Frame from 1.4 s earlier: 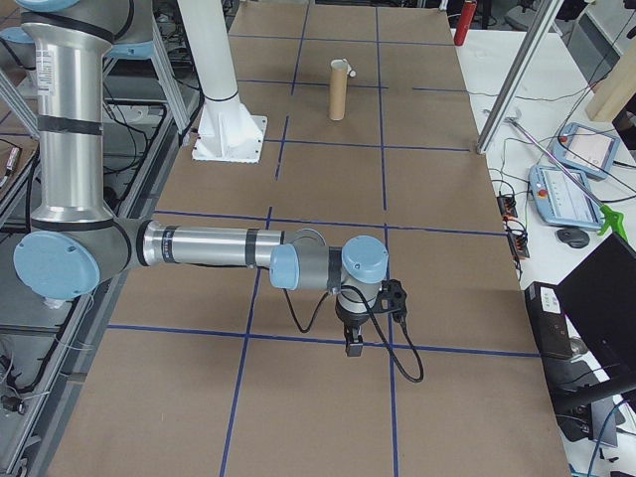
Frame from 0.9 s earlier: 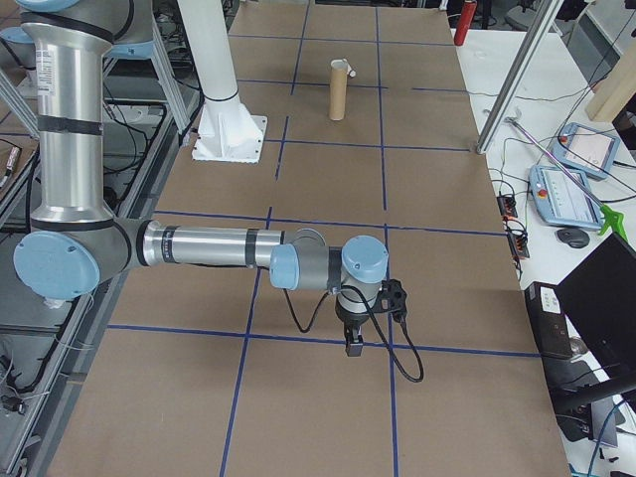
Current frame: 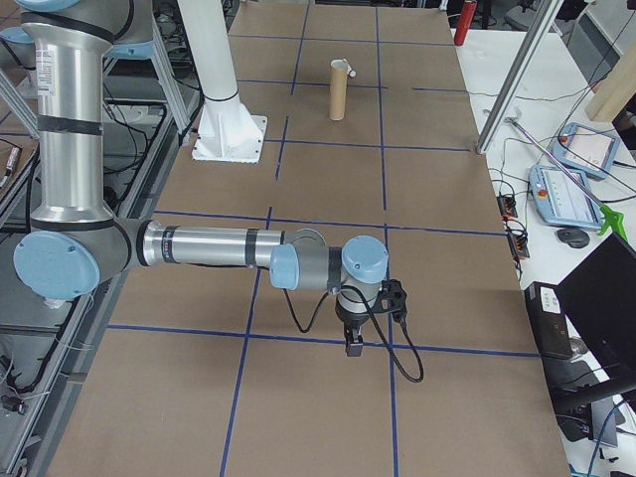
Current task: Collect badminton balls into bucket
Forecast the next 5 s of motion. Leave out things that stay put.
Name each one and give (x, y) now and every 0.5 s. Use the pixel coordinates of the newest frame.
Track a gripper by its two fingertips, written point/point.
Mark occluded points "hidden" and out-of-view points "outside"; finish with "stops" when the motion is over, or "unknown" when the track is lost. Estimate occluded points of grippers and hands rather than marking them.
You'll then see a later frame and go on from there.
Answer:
white badminton shuttlecock: (347, 68) (347, 68) (347, 68) (347, 68) (347, 68) (347, 68) (347, 68) (342, 64) (338, 60) (339, 53) (342, 46)
left gripper: outside outside (361, 22)/(364, 22) (352, 35)/(359, 33) (341, 53)/(352, 50) (341, 57)/(348, 55) (341, 61)/(345, 60) (339, 57)/(342, 56) (337, 53)/(340, 53) (339, 47)/(342, 47) (343, 40)/(345, 40)

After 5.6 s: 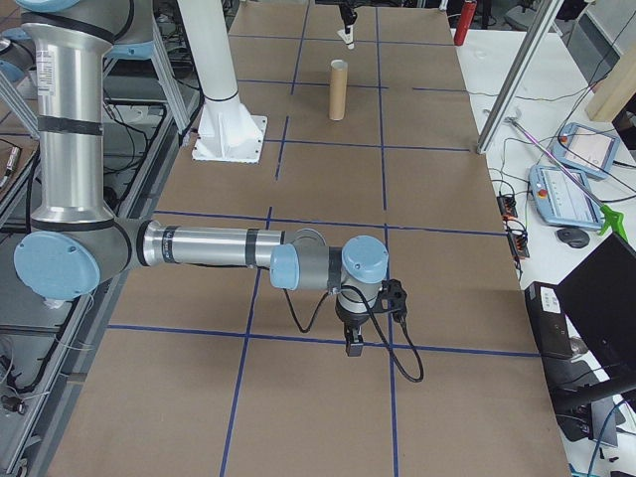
white badminton shuttlecock: (346, 38) (345, 39) (345, 41) (343, 49) (341, 57) (340, 65) stops
left gripper: (347, 33)/(350, 33) (347, 35)/(349, 35) (347, 38)/(349, 37) (346, 43)/(349, 41) (345, 49)/(350, 45) (347, 50)/(353, 46) (364, 27)/(366, 26) outside outside outside outside

